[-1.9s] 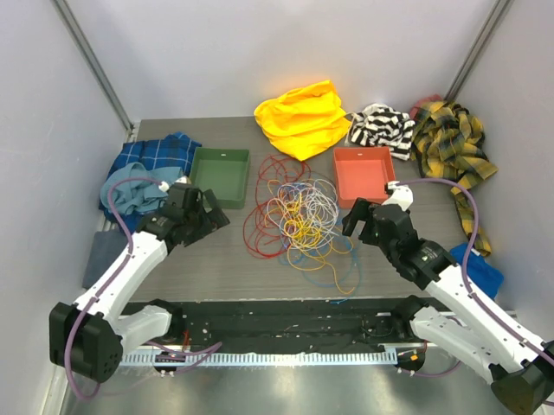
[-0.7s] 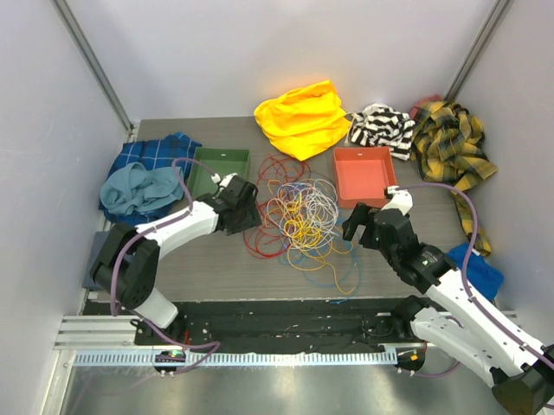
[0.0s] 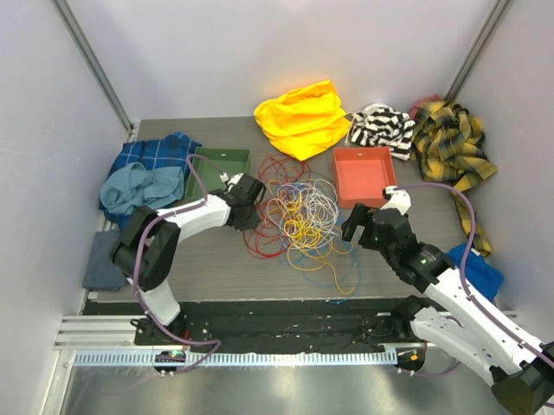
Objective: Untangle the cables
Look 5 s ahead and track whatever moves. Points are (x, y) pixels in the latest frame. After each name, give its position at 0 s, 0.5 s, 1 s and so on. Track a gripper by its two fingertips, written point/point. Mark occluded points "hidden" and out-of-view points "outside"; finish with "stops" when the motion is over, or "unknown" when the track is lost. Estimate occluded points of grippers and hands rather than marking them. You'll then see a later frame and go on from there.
red cable: (275, 195) (275, 195) (275, 195) (270, 192) (241, 175) (235, 181) (244, 216) (259, 233) (259, 235) (255, 234) (249, 226)
robot's left gripper: (252, 226)/(252, 226) (243, 227)/(260, 222) (251, 223)/(255, 222) (252, 193)/(253, 193) (194, 126)/(195, 126) (184, 125)/(185, 125) (215, 208)/(215, 208) (232, 232)/(233, 232) (232, 228)/(249, 223) (229, 229)/(242, 221) (234, 218)/(235, 218)
robot's right gripper: (344, 225)/(373, 231) (344, 227)/(373, 232) (343, 227)/(372, 232) (342, 228)/(371, 233) (338, 225)/(366, 229) (339, 224)/(367, 228) (335, 224)/(362, 228) (335, 225)/(361, 230) stops

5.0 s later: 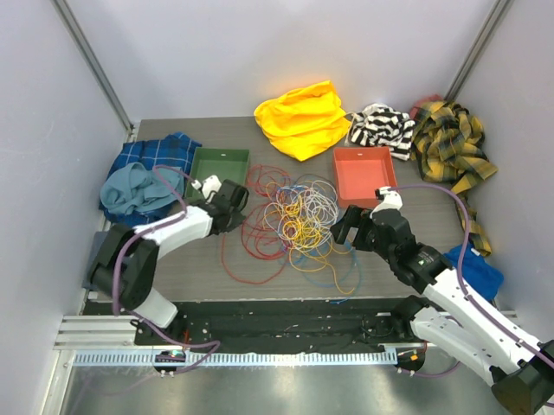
red cable: (251, 233) (231, 167) (220, 127) (217, 104) (219, 102) (217, 105) (220, 104) (227, 102) (219, 88) (216, 84) (213, 90)
robot's left gripper: (236, 222)/(237, 221) (212, 155)/(213, 155) (199, 109)/(201, 108) (180, 53)/(181, 52) (193, 60)/(195, 59) (182, 63)/(183, 62) (186, 63)/(187, 62) (196, 50)/(198, 49) (189, 11)/(191, 11) outside outside
robot's right gripper: (332, 228)/(359, 232) (307, 231)/(332, 230) (284, 230)/(310, 226) (290, 225)/(316, 222) (257, 222)/(282, 216) (310, 217)/(311, 217) (312, 216)/(339, 215) (293, 212)/(318, 207) (290, 219)/(317, 212) (285, 231)/(311, 222) (288, 230)/(313, 221)

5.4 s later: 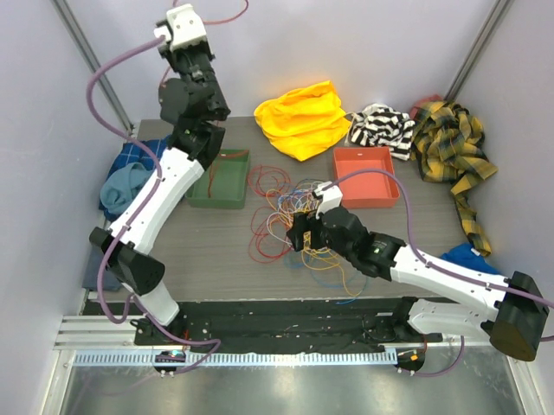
red cable: (210, 95) (224, 150) (222, 150) (220, 149) (204, 135) (217, 164) (222, 164) (219, 171) (218, 178) (215, 182) (214, 183)
robot's left gripper: (175, 16)/(177, 16) (189, 104)/(190, 104) (153, 43)/(154, 42) (184, 93)/(185, 92) (156, 70)/(157, 69) (188, 119)/(189, 119) (198, 123)/(199, 123) (211, 160)/(212, 160) (201, 176)/(221, 171) (185, 150)/(214, 139) (190, 184)/(219, 172)
robot's right gripper: (289, 233)/(314, 224) (293, 235)/(318, 226) (293, 235)/(318, 227) (295, 235)/(320, 227) (295, 236)/(320, 228) stops

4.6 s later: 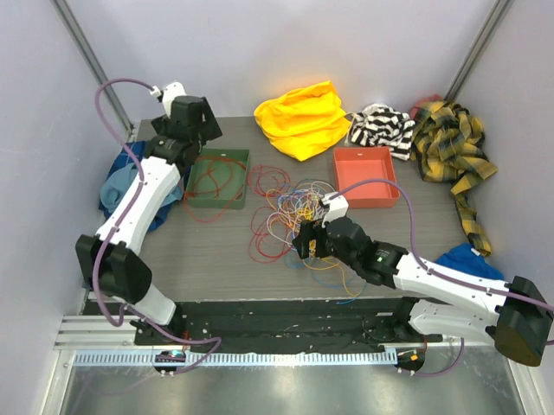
red cable: (214, 183) (214, 183) (214, 183) (214, 183) (214, 183) (214, 180) (217, 172) (215, 175) (214, 179) stops
robot's left gripper: (181, 141)/(211, 127) (198, 198)/(221, 190) (216, 230)/(217, 230) (219, 239)/(220, 239) (200, 221)/(201, 221) (196, 203)/(196, 203) (216, 160)/(217, 159) (188, 171)/(210, 162) (173, 186)/(196, 177) (218, 201)/(242, 195) (241, 248)/(263, 246)
robot's right gripper: (294, 241)/(318, 234) (294, 238)/(318, 231) (294, 237)/(317, 231) (295, 236)/(319, 230) (296, 238)/(320, 231) (297, 239)/(320, 233) (298, 239)/(322, 233) (299, 237)/(323, 231) (298, 239)/(321, 233) (298, 239)/(322, 233) (312, 237)/(336, 232)

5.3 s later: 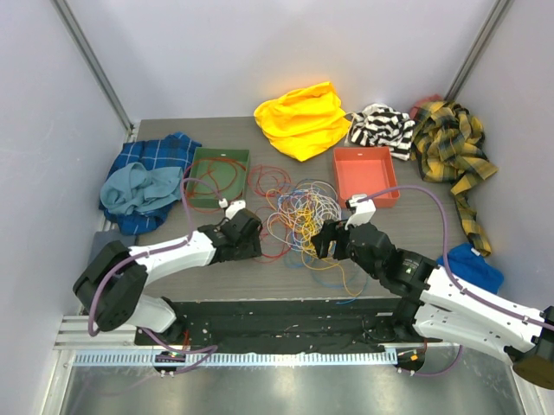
thin red cable: (270, 215) (269, 215) (268, 214) (245, 190) (239, 173) (244, 158) (261, 167) (263, 163) (270, 163) stops
robot's left gripper: (241, 253)/(258, 250) (251, 245)/(254, 245) (244, 226)/(245, 225) (191, 152)/(191, 152) (188, 98)/(188, 98) (170, 26)/(171, 26) (238, 95)/(239, 95) (248, 84)/(249, 84) (281, 89)/(282, 89) (280, 96)/(280, 96) (262, 119)/(262, 119)
robot's right gripper: (313, 238)/(337, 233) (314, 238)/(338, 234) (314, 238)/(338, 234) (312, 238)/(336, 234) (312, 238)/(336, 234) (311, 237)/(335, 232) (303, 235)/(326, 229) (288, 221)/(314, 214) (253, 195)/(281, 186) (266, 165)/(294, 162) (294, 161)/(294, 161)

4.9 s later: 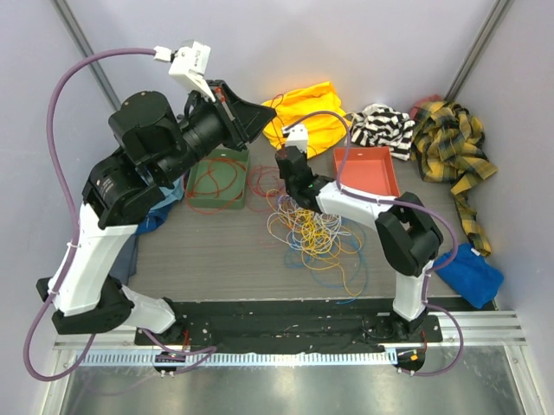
thin red cable: (269, 168) (271, 158) (254, 147) (252, 161) (250, 178) (249, 169) (247, 158) (248, 170) (248, 178) (248, 179) (242, 176)
robot's left gripper: (274, 110)/(275, 110) (239, 140)/(240, 140) (219, 125)/(220, 125) (196, 122)/(197, 122) (200, 148)/(201, 148) (188, 130)/(188, 130) (187, 127)/(188, 127) (193, 131)/(193, 131) (198, 142)/(198, 142) (199, 142)/(199, 142) (176, 116)/(176, 116)
robot's right gripper: (289, 159)/(290, 159) (295, 147)/(295, 147) (236, 103)/(236, 103) (221, 131)/(221, 131) (232, 160)/(232, 160) (220, 132)/(220, 132) (212, 102)/(212, 102) (218, 123)/(218, 123) (217, 157)/(241, 147) (223, 150)/(250, 140) (236, 150)/(266, 141)

